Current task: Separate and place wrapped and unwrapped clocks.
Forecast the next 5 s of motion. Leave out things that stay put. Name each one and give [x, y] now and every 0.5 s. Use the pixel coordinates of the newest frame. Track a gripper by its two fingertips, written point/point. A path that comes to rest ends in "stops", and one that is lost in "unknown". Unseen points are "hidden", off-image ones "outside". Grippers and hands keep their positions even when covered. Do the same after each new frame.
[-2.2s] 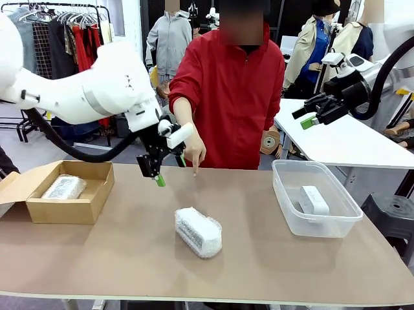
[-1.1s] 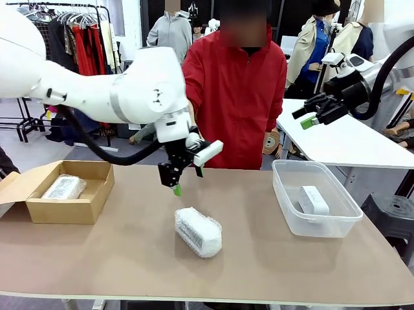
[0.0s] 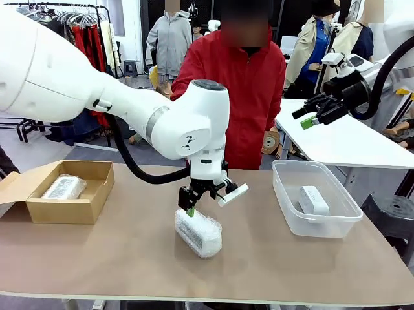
bubble-wrapped clock: [199, 232] [199, 232] [199, 232] [199, 232] [196, 227] [190, 212] [180, 168] [184, 143] [187, 138] [188, 137] [179, 136]
robot's left gripper: [193, 214]/[215, 198] [193, 224]/[214, 208] [191, 230]/[212, 214] [189, 235]/[208, 219] [192, 233]/[203, 223] [184, 211]/[195, 201] [177, 172]/[186, 161] [183, 145]/[188, 133] [186, 139]/[191, 126] [186, 140]/[191, 128] [183, 141]/[187, 129]

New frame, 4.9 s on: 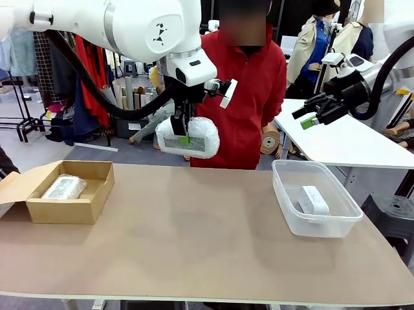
bubble-wrapped clock: [188, 138] [144, 131] [121, 134] [99, 137] [76, 140] [77, 146] [78, 152] [79, 160] [79, 167] [85, 178] [86, 183]
robot's left gripper: [186, 141]/[191, 129] [145, 134]/[145, 123] [107, 129]/[103, 119] [94, 136]/[80, 131] [85, 139]/[68, 135] [84, 141]/[67, 137] [88, 148]/[70, 147] [87, 158]/[70, 158] [86, 166]/[70, 165] [93, 175]/[77, 175] [95, 181]/[79, 181]

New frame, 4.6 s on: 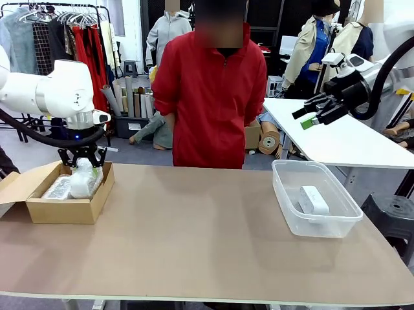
robot's left gripper: [94, 176]/[78, 176] [95, 183]/[80, 182] [95, 187]/[79, 187] [99, 185]/[73, 185] [99, 178]/[71, 178] [99, 177]/[71, 177] [99, 177]/[72, 177] [99, 178]/[72, 178] [101, 173]/[76, 175] [101, 154]/[86, 153] [113, 135]/[105, 125]

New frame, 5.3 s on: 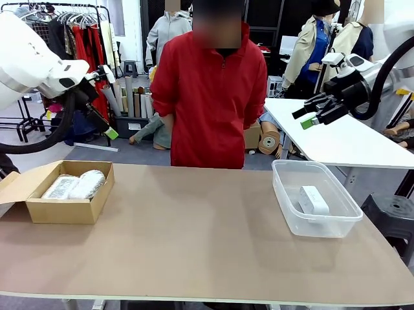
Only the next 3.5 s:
robot's left gripper: [114, 136]/[107, 125] [112, 142]/[107, 130] [101, 151]/[108, 138] [106, 135]/[111, 124] [107, 130]/[111, 119] stops

